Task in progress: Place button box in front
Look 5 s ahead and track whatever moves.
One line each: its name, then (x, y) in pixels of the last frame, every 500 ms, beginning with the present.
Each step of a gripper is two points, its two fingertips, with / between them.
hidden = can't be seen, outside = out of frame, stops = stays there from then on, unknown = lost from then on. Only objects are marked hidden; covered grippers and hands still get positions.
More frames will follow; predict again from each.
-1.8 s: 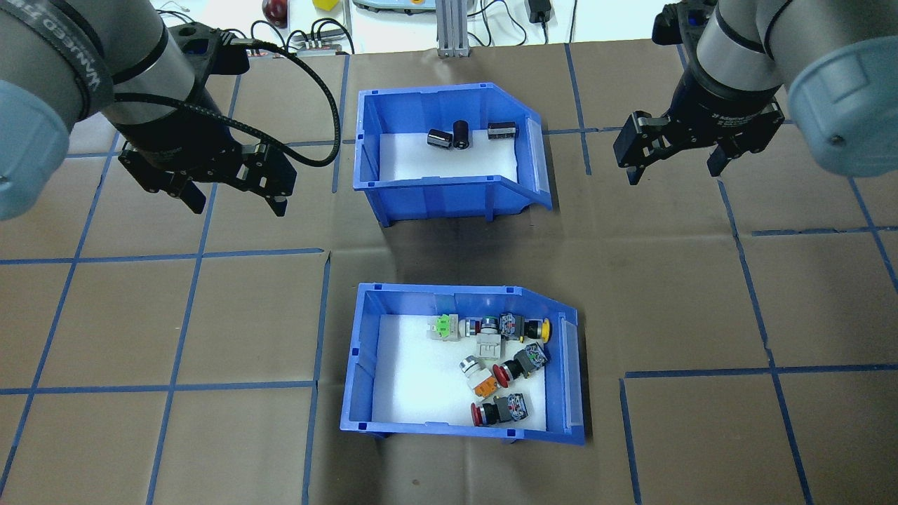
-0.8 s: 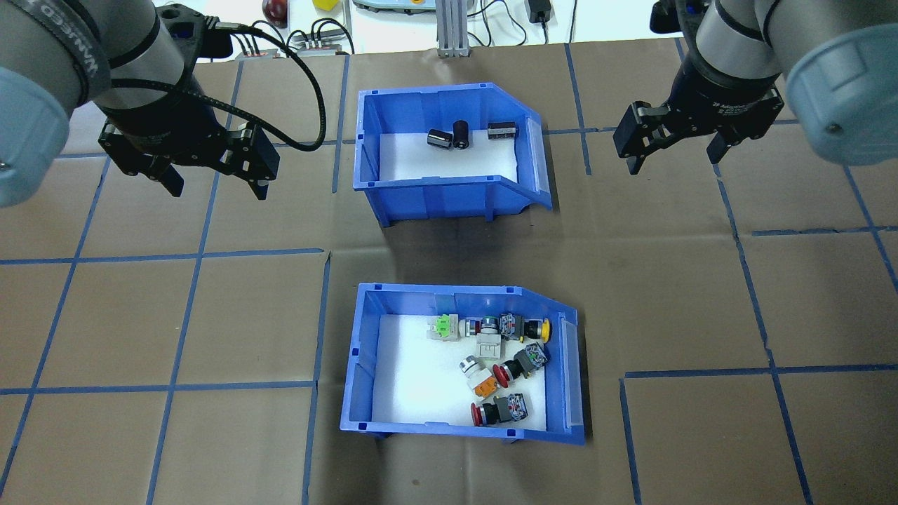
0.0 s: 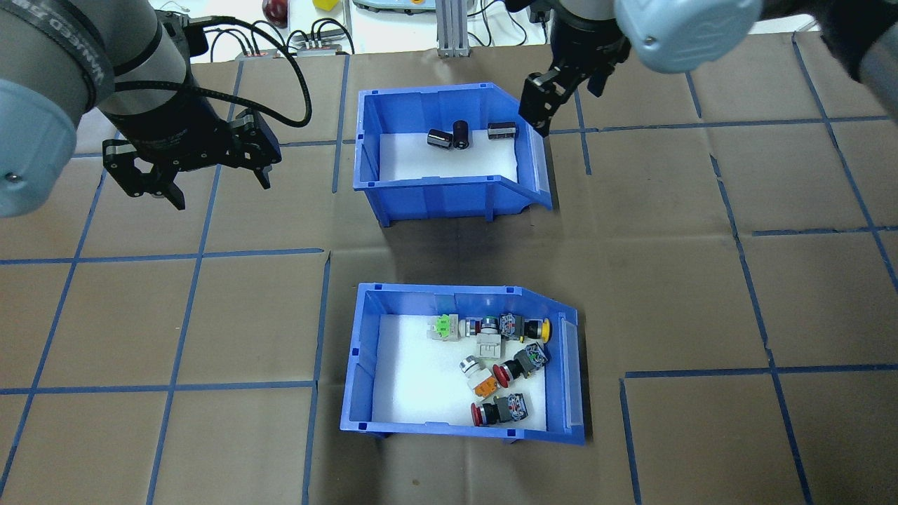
blue bin with black capacitors: (452, 153) (452, 153) (452, 153) (452, 153) (452, 153) (459, 142) (496, 111) (584, 79) (656, 86) (700, 117) (720, 154)
blue bin with push buttons: (463, 363) (463, 363) (463, 363) (463, 363) (463, 363) (463, 363) (463, 363) (463, 368) (460, 345) (456, 273) (457, 185)
robot's left gripper: (186, 204)/(264, 185) (219, 281)/(282, 232) (283, 388)/(322, 325) (336, 480)/(361, 405) (384, 495)/(397, 424) (398, 487)/(408, 417) (421, 469)/(428, 420) (435, 444)/(435, 444) (434, 430)/(434, 430) (416, 331)/(416, 330) (431, 233)/(431, 233)
robot's right gripper: (539, 131)/(588, 94) (437, 149)/(464, 103) (416, 187)/(425, 141) (418, 208)/(419, 165) (426, 202)/(426, 188) (427, 188)/(427, 183) (467, 148)/(467, 143) (562, 111)/(561, 106) (647, 116)/(645, 110) (708, 154)/(705, 148) (734, 197)/(731, 191)

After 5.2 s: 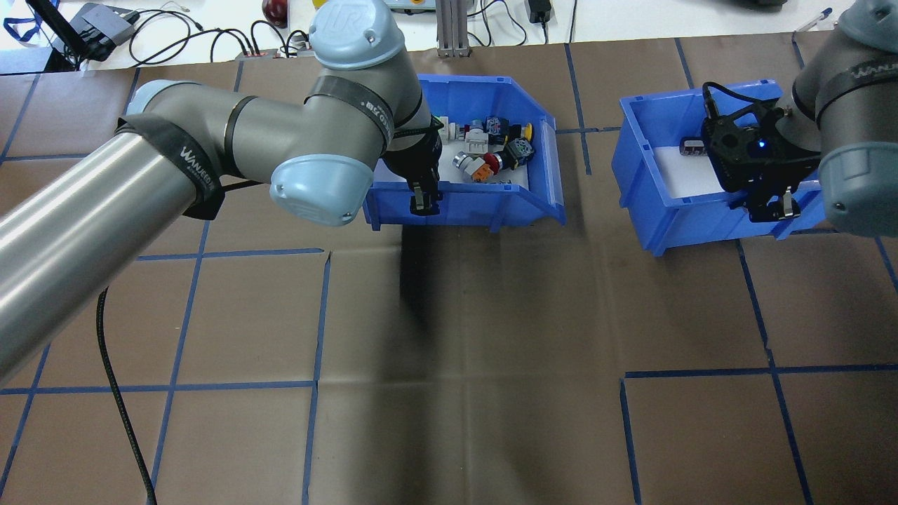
blue bin with black capacitors: (724, 167) (728, 179) (728, 188) (725, 205) (719, 229) (706, 253) (681, 270) (639, 290) (602, 310) (571, 312) (525, 311)
robot's left gripper: (438, 202)/(438, 202) (440, 187)/(440, 187) (450, 180)/(450, 179) (454, 182)/(454, 179) (454, 196)/(455, 175) (447, 202)/(448, 158) (408, 192)/(417, 143) (289, 197)/(343, 154) (223, 171)/(299, 160) (198, 168)/(275, 167) (199, 172)/(275, 172)
robot's right gripper: (735, 209)/(732, 202) (736, 225)/(733, 218) (734, 234)/(732, 228) (732, 250)/(730, 243) (727, 280)/(725, 273) (715, 306)/(712, 299) (684, 327)/(682, 318) (630, 352)/(629, 342) (589, 375)/(587, 365) (564, 377)/(562, 367) (500, 374)/(499, 364)

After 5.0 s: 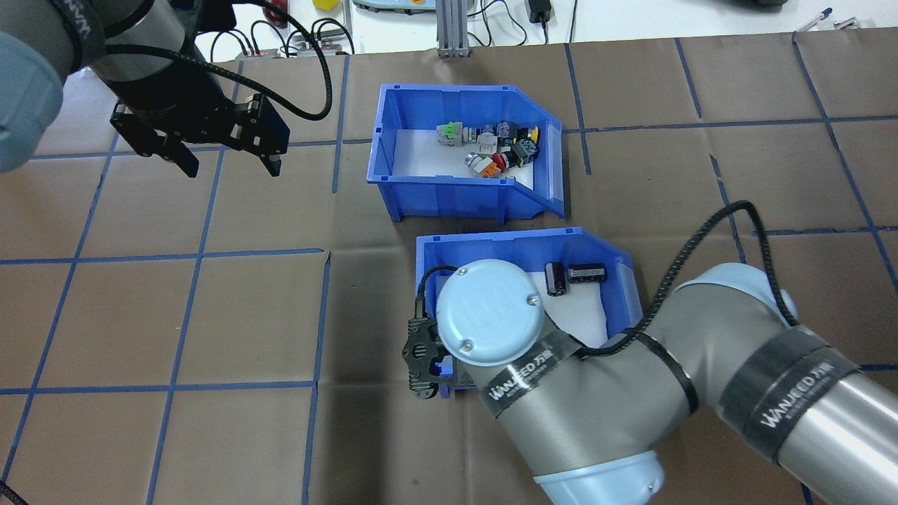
blue bin with black capacitors: (528, 311) (504, 311) stops
robot's right gripper: (505, 374)/(504, 364) (479, 374)/(478, 365) (480, 373)/(479, 363) (485, 399)/(480, 334) (488, 395)/(485, 328) (523, 357)/(529, 287) (576, 293)/(602, 232) (618, 241)/(671, 196) (637, 207)/(708, 185) (635, 204)/(711, 197) (632, 197)/(707, 192)

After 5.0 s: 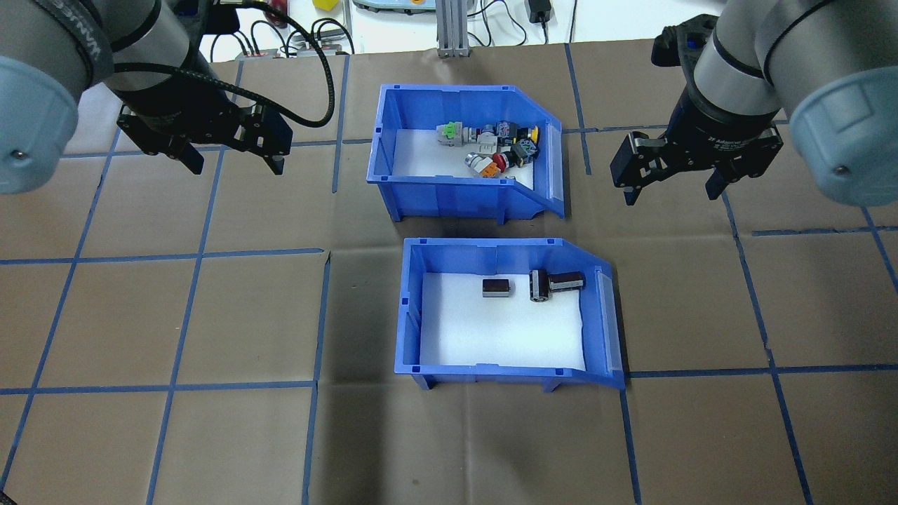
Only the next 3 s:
robot's left gripper: (204, 169)/(279, 170) (205, 171)/(279, 171) (201, 183)/(277, 183) (195, 182)/(272, 182) (189, 188)/(268, 187) (193, 192)/(271, 191) (199, 190)/(276, 189)

